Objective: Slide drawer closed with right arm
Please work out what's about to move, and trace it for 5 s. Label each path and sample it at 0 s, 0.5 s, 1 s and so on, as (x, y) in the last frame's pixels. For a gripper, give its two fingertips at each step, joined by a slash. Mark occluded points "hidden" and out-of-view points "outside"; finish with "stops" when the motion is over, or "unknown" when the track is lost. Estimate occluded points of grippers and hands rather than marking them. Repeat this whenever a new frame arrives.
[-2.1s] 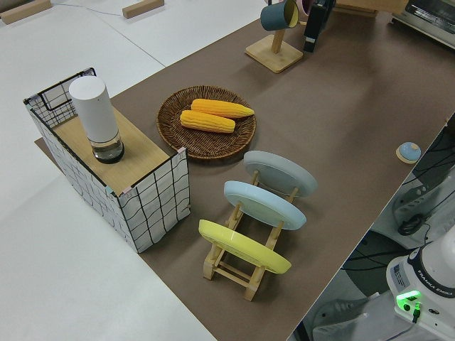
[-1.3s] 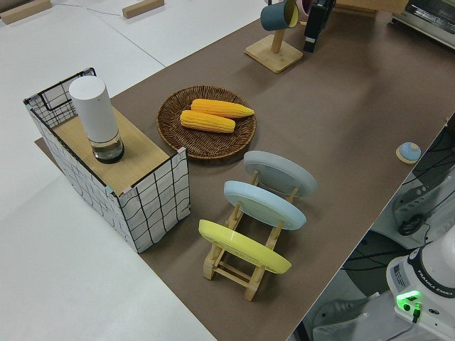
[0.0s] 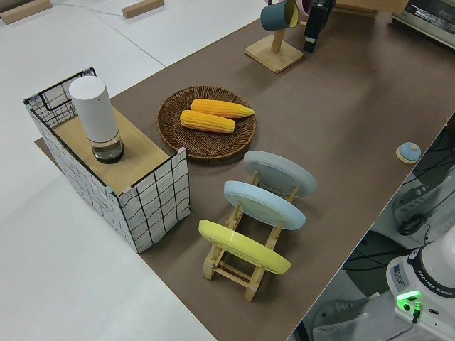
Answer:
right gripper: outside outside outside outside outside outside outside outside (378, 19)/(380, 21) (374, 15)/(376, 16) (367, 8)/(370, 9)

